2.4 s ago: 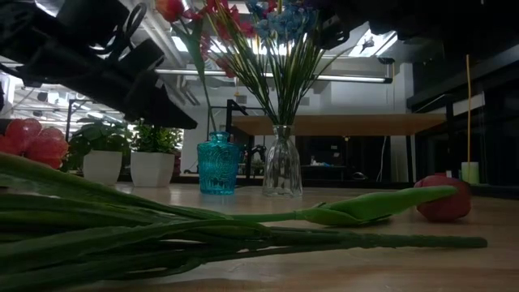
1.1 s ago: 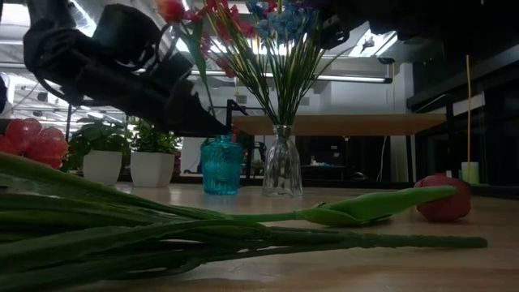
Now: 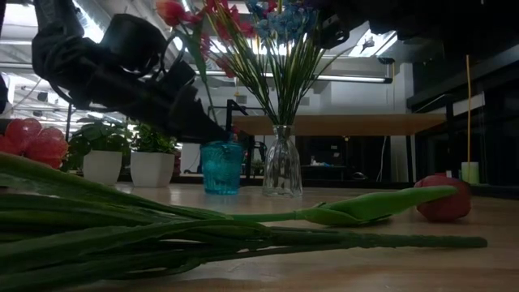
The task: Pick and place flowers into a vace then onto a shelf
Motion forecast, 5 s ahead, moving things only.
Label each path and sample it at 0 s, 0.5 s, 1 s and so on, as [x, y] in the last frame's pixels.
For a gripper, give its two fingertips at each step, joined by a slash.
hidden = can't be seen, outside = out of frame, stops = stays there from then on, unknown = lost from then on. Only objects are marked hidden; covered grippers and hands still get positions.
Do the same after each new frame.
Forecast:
blue glass vase: [221, 165] [226, 165] [227, 165] [208, 164] [193, 163] [204, 164] stops
robot's left gripper: [222, 141]/[229, 139] [227, 141]/[232, 140] [227, 141]/[231, 140] [213, 137]/[216, 137] [195, 133]/[197, 133] [192, 139]/[194, 138] [188, 130]/[190, 130] [178, 114]/[179, 112] [182, 121]/[185, 118] [189, 130]/[197, 127] [204, 136]/[212, 131]

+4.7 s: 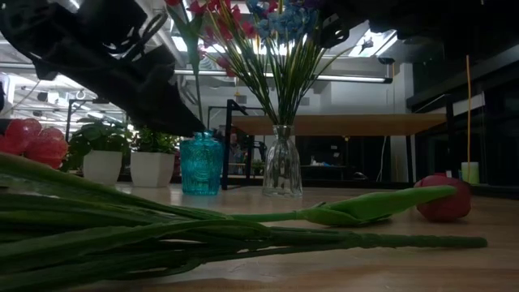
blue glass vase: [201, 164] [201, 164] [206, 164] [206, 164] [189, 159] [163, 145] [154, 145] [145, 144] [139, 147] [139, 156] [141, 159]
orange-red tulip: [193, 49] [193, 49] [194, 49] [191, 49] [187, 46] [181, 34] [171, 35] [161, 35] [154, 39] [151, 46] [152, 49]
robot's left gripper: [195, 134]/[203, 130] [207, 140]/[214, 137] [212, 143]/[219, 140] [212, 142]/[217, 141] [196, 138]/[201, 138] [173, 120]/[179, 120] [163, 102]/[170, 101] [156, 102]/[163, 101] [144, 124]/[152, 123] [146, 129]/[154, 128] [146, 135]/[155, 133]

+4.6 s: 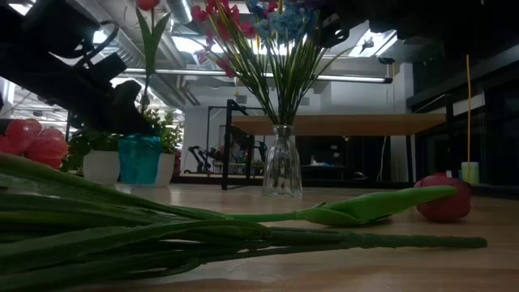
orange-red tulip: [150, 48] [152, 49] [154, 51] [147, 50] [135, 49] stops
robot's left gripper: [146, 132]/[154, 131] [145, 135]/[155, 133] [147, 134]/[158, 132] [158, 92]/[164, 91] [136, 76]/[137, 76] [133, 80]/[134, 80] [103, 91]/[102, 91] [51, 80]/[50, 80] [7, 33]/[7, 33] outside outside

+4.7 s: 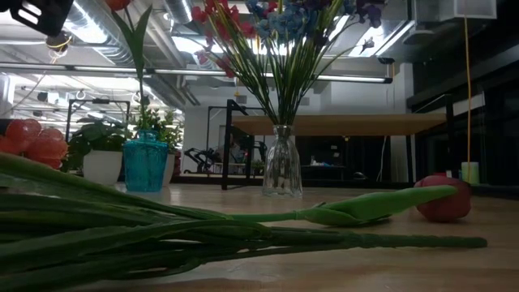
pink-red tulip: [365, 206] [365, 206] [365, 206] [365, 206] [378, 199] [391, 191] [346, 89] [329, 45] [321, 32] [298, 6] [298, 1]
robot's left gripper: outside outside outside outside outside outside [110, 5]/[107, 2] outside [197, 1]/outside outside outside
robot's right gripper: outside [310, 28]/[299, 43] [327, 164]/[312, 165] [309, 213]/[296, 206] [312, 248]/[298, 234] [317, 219]/[315, 217] [322, 106]/[321, 106] [312, 51]/[312, 51] [320, 55]/[320, 55] [304, 21]/[304, 21] [297, 9]/[297, 9]

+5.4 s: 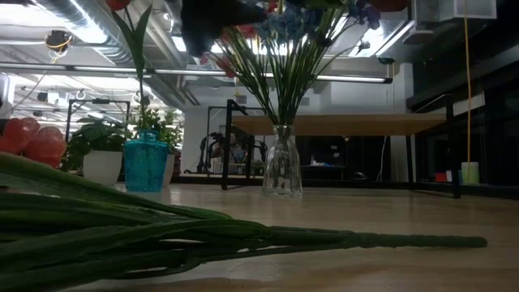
pink-red tulip: [298, 1] [294, 2] [289, 2] [287, 2] [245, 6] [208, 17] [166, 20] [81, 18] [14, 18] [18, 28] [60, 18]
robot's left gripper: [264, 15]/outside [278, 9]/outside [272, 21]/outside [272, 17]/outside [265, 1]/outside [265, 23]/[265, 22] outside outside outside outside outside
robot's right gripper: [295, 7]/[295, 7] [287, 2]/[287, 2] outside outside outside outside outside outside outside [236, 3]/[236, 3] [223, 46]/[223, 46]

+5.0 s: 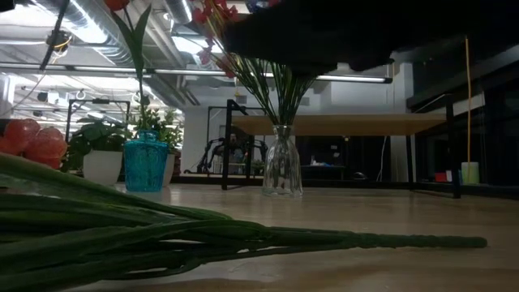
pink-red tulip: [60, 18] hidden hidden hidden [117, 17] [130, 20] [146, 22] [161, 28] [168, 33] [171, 38] [173, 56]
robot's left gripper: outside outside outside outside outside [140, 16]/[140, 16] [153, 27]/[153, 27] [164, 42]/[164, 42] [167, 52]/[167, 52] [169, 62]/[169, 61] [169, 83]/[169, 82]
robot's right gripper: [223, 46]/[223, 46] [220, 49]/[220, 49] [209, 72]/[209, 72] [208, 84]/[208, 84] [203, 67]/[203, 67] [197, 41]/[197, 41] [195, 45]/[195, 45] stops

